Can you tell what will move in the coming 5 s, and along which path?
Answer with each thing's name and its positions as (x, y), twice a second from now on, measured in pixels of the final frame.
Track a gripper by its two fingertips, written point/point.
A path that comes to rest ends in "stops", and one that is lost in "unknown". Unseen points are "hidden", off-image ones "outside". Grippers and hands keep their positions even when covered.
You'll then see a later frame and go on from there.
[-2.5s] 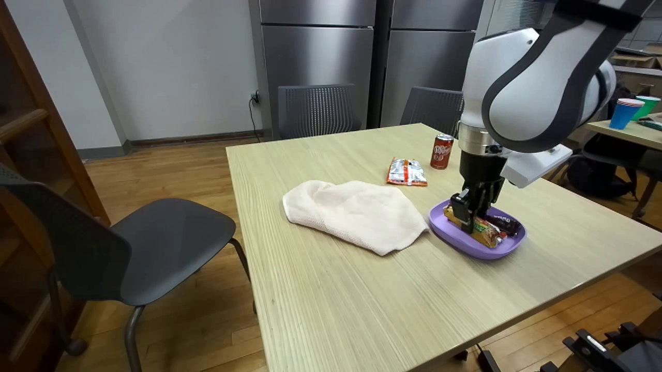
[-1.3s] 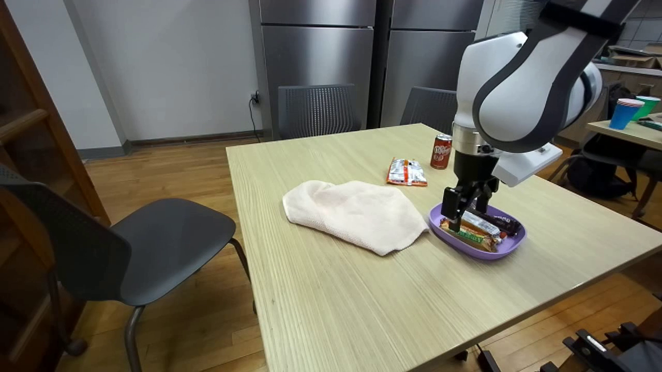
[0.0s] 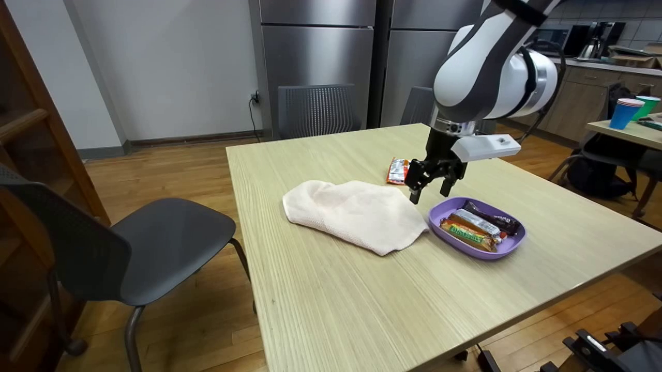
pale pink towel: (357, 214) (357, 214) (357, 214) (357, 214) (357, 214) (357, 214) (358, 214) (359, 214) (362, 213) (367, 213) (380, 211)
gripper: (441, 195)/(415, 203) (428, 198)/(403, 205) (420, 201)/(397, 206) (412, 203)/(389, 207) (405, 202)/(392, 205) (399, 203)/(399, 203) (400, 200)/(399, 200) (405, 195)/(405, 195) (413, 190)/(412, 190) (418, 185)/(417, 185) (426, 174)/(426, 174)

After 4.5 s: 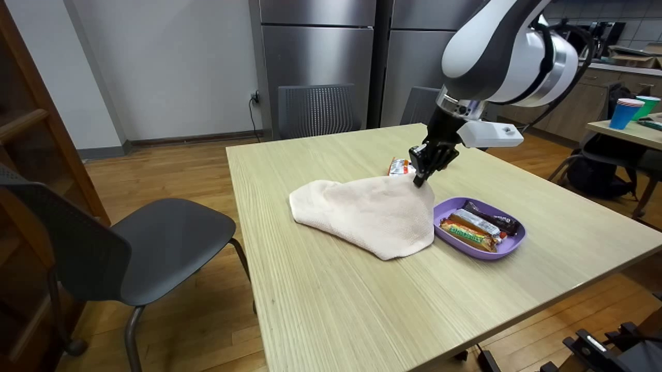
pale pink towel: (367, 213) (380, 211) (396, 211) (414, 212) (435, 214) (456, 216) (473, 217) (489, 219) (493, 225) stops
gripper: (418, 184)/(417, 184) (427, 173)/(426, 173) (443, 167)/(442, 167) (465, 172)/(465, 172) (490, 174)/(489, 174) (514, 175)/(513, 175) (535, 176)/(534, 176) (561, 179)/(560, 179) (570, 195)/(566, 195) (579, 204)/(555, 205) (590, 201)/(558, 204)

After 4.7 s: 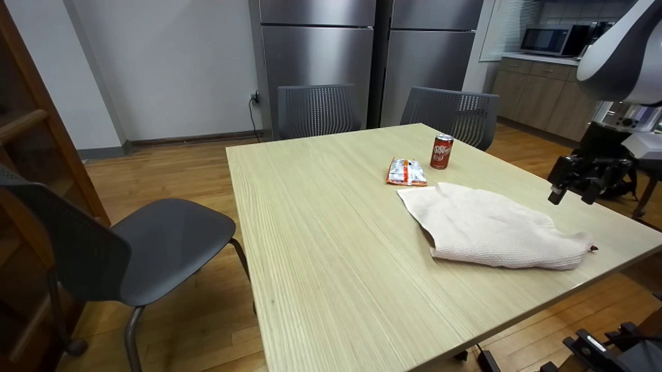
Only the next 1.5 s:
gripper: (584, 202)/(556, 204) (590, 199)/(559, 203) (599, 193)/(570, 198) (598, 191)/(570, 198)

